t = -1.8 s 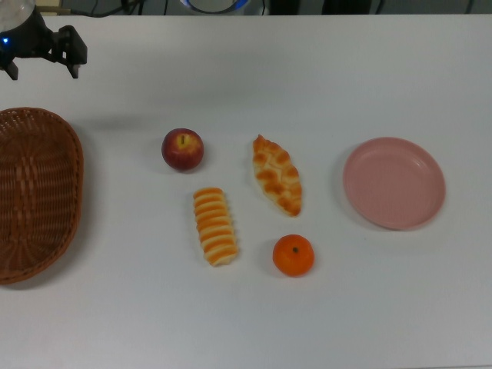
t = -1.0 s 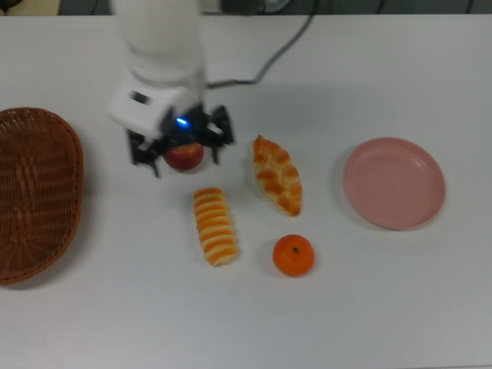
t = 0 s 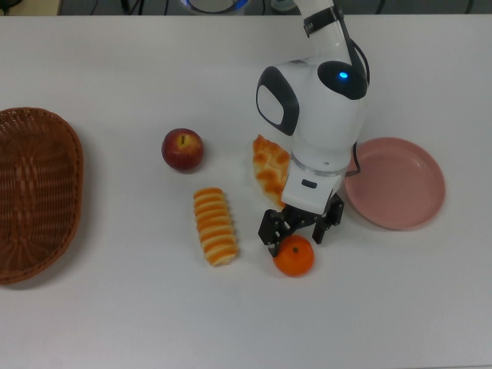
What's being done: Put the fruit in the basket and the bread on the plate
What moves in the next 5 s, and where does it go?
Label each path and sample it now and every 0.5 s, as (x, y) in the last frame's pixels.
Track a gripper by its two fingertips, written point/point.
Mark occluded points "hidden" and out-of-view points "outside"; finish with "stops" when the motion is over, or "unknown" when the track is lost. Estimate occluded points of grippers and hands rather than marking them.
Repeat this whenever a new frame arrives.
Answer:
orange mandarin: (294, 255) (296, 256) (258, 252) (116, 212) (6, 181) (15, 184) (23, 186) stops
striped bread roll: (215, 226) (215, 226) (215, 226) (215, 226) (215, 226) (215, 226) (215, 226) (215, 226) (215, 226) (230, 224) (345, 197)
gripper: (274, 255)/(315, 243) (280, 263)/(312, 252) (240, 256)/(281, 252) (48, 189)/(95, 202) outside/(29, 188) outside/(29, 189) (69, 181)/(123, 184) (190, 213)/(236, 205) (204, 234)/(237, 227) (218, 233)/(230, 232) (341, 204)/(353, 201)

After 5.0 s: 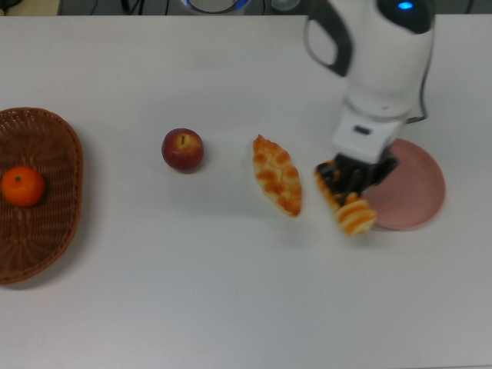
striped bread roll: (345, 197) (404, 175) (411, 185) stops
red apple: (183, 149) (183, 149) (183, 149) (183, 149) (183, 149) (171, 146) (160, 144) (114, 142) (38, 184) (2, 225) (2, 221)
gripper: (341, 204)/(353, 201) (403, 182)/(411, 179) (405, 176)/(431, 171) (284, 134)/(333, 131) (190, 151)/(236, 145) (151, 145)/(192, 133) (134, 143)/(172, 130) (107, 143)/(149, 136) (0, 156)/(49, 160) outside/(42, 190) outside/(51, 180)

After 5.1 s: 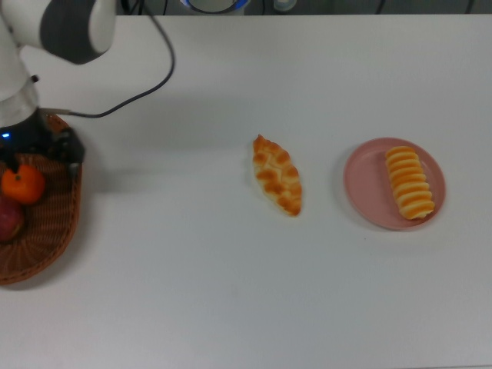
pointed braided bread: (278, 175) (278, 175) (278, 175) (278, 175) (282, 175) (331, 159) (381, 179) (378, 184) stops
gripper: (18, 169)/(72, 172) (197, 170)/(246, 159) (259, 169)/(300, 158) (261, 172)/(294, 163) (276, 169)/(289, 166) (324, 151)/(331, 149) (373, 168)/(379, 166) (363, 173)/(388, 166) (304, 82)/(355, 72) (147, 24)/(204, 20) (75, 22)/(135, 25)

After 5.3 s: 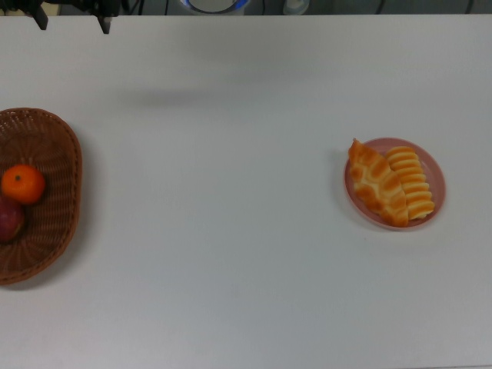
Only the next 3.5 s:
gripper: (44, 23)/(104, 29) (35, 28)/(94, 34) (14, 22)/(72, 31) (17, 26)/(75, 34) (30, 35)/(88, 41) (30, 35)/(88, 41) (32, 37)/(90, 43) (36, 44)/(92, 49)

